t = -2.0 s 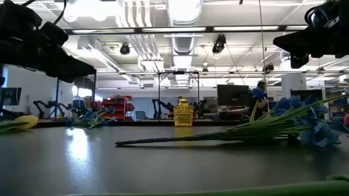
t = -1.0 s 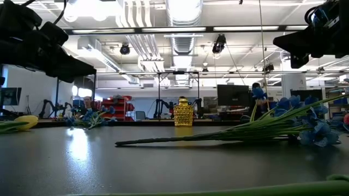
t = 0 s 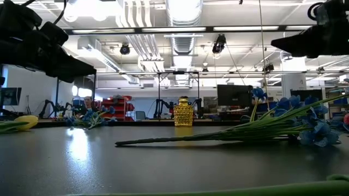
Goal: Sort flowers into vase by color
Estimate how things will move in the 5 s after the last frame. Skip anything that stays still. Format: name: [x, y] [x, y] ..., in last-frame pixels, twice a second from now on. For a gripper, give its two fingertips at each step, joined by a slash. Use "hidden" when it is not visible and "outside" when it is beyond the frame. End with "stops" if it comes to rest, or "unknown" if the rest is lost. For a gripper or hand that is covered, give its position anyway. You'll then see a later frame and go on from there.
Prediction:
blue flower bunch: [275, 126] [275, 126] [275, 126] [275, 126] [275, 126] [275, 126] [275, 126] [252, 125] [222, 120] [195, 80] [181, 49]
right gripper: [272, 41]/[271, 44] [271, 39]/[271, 42] [270, 37]/[270, 39] [271, 42]/[271, 45] [263, 55]/[267, 61] [238, 65]/[252, 77] [236, 92]/[284, 102] [226, 119]/[267, 126] [220, 119]/[235, 121] [199, 77]/[202, 77] [183, 48]/[186, 50]

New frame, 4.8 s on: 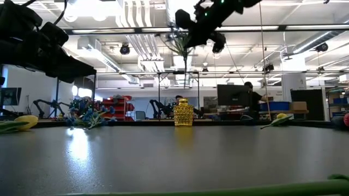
blue flower bunch: [181, 47] [181, 52] [181, 66] [181, 79] stops
blue flower bunch: [90, 119] [90, 119] [90, 119] [90, 119] [90, 119] [90, 119] [92, 118] [116, 97] [142, 79] [168, 65] [193, 50]
left gripper: [96, 71]/[94, 68] [96, 71]/[94, 68] [98, 67]/[98, 61] [101, 62]/[101, 53] [87, 82]/[94, 78] [83, 109]/[100, 106] [88, 123]/[97, 122] [113, 97]/[118, 96] [142, 78]/[144, 76] [170, 63]/[170, 60] [197, 48]/[196, 44]
right gripper: [184, 46]/[187, 48] [181, 52]/[183, 53] [181, 61]/[188, 62] [181, 71]/[192, 71] [189, 49]/[203, 53] [199, 19]/[213, 28] [202, 8]/[216, 18] [205, 1]/[217, 9] outside outside outside

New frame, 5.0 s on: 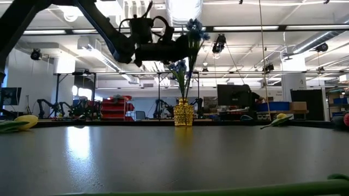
blue flower bunch: [193, 50] [189, 56] [186, 63] [182, 70] stops
left gripper: [197, 48]/[196, 44] [179, 56]/[181, 53] [161, 64]/[166, 61] [143, 72]/[151, 70] [145, 48]/[151, 39] [146, 39]/[151, 27] [134, 35]/[137, 22] [133, 35]/[135, 21] [132, 36]/[135, 22] [131, 37]/[134, 23] [129, 38]/[132, 24]
right gripper: outside outside outside [263, 55]/[276, 54] [318, 97]/[330, 91] [338, 117]/[348, 113] [338, 119]/[346, 116] [337, 119]/[348, 113] [337, 125]/[348, 117] [315, 124]/[323, 121] [310, 120]/[318, 119]

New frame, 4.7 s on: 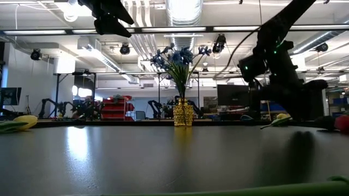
dark purple tulip: [333, 124] [335, 122] [338, 121] [332, 118] [323, 115] [318, 117] [317, 123] [288, 106] [237, 71] [207, 44] [193, 45]
red tulip: [343, 124] [343, 123] [342, 123] [339, 120] [335, 117] [332, 118] [331, 122] [312, 123] [282, 125] [275, 124] [272, 124]
left gripper: [131, 37]/[134, 23] [128, 39]/[130, 25] [125, 40]/[127, 26] [114, 32]/[116, 19] [100, 22]/[103, 10] [92, 18]/[96, 5] [93, 20]/[97, 7] [97, 13]/[101, 4] [98, 11]/[102, 4] [88, 30]/[88, 14] [96, 39]/[94, 18]
right gripper: [299, 121]/[306, 120] [317, 120]/[326, 118] [336, 118]/[345, 116] [328, 118]/[340, 116] [314, 119]/[328, 117] [308, 122]/[322, 120] [308, 127]/[318, 125] [277, 107]/[282, 107] [230, 62]/[233, 63] [205, 33]/[208, 35] [193, 30]/[195, 32]

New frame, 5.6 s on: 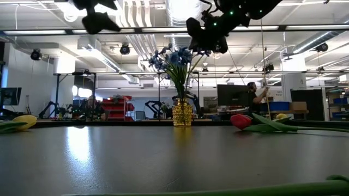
dark purple tulip: [273, 189] [273, 189] [273, 189] [273, 189] [273, 189] [273, 188] [267, 120] [230, 44] [149, 27] [132, 34] [156, 37]
left gripper: [121, 30]/[117, 9] [141, 1]/[137, 0] outside outside outside outside outside outside [164, 2]/[162, 0] [135, 26]/[134, 22] [158, 32]/[156, 28]
right gripper: [191, 48]/[197, 51] [194, 44]/[205, 45] [206, 4]/[210, 15] outside outside [348, 161]/[348, 143] [319, 110]/[324, 104] [289, 57]/[300, 55] outside outside outside

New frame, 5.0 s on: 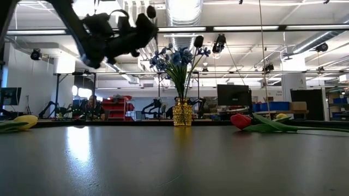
dark purple tulip: [156, 37] [171, 44] [174, 54] [179, 64] [173, 70] [170, 72] stops
red tulip: [272, 124] [272, 124] [272, 124] [272, 124] [272, 124] [272, 124] [272, 124] [272, 124] [256, 106] hidden hidden
left gripper: [158, 32]/[156, 28] [173, 36]/[171, 33] [175, 47]/[173, 44] [180, 59]/[178, 54] [166, 67]/[167, 58] [147, 64]/[153, 60] [136, 45]/[136, 34] [117, 22]/[113, 4] [104, 27]/[105, 8] [95, 45]/[102, 26] [107, 29]/[117, 6]
right gripper: outside outside outside [208, 0]/[212, 12] [218, 21]/[228, 31] [241, 58]/[251, 63] [254, 106]/[263, 106] [260, 134]/[262, 130] [247, 113]/[251, 111] outside outside

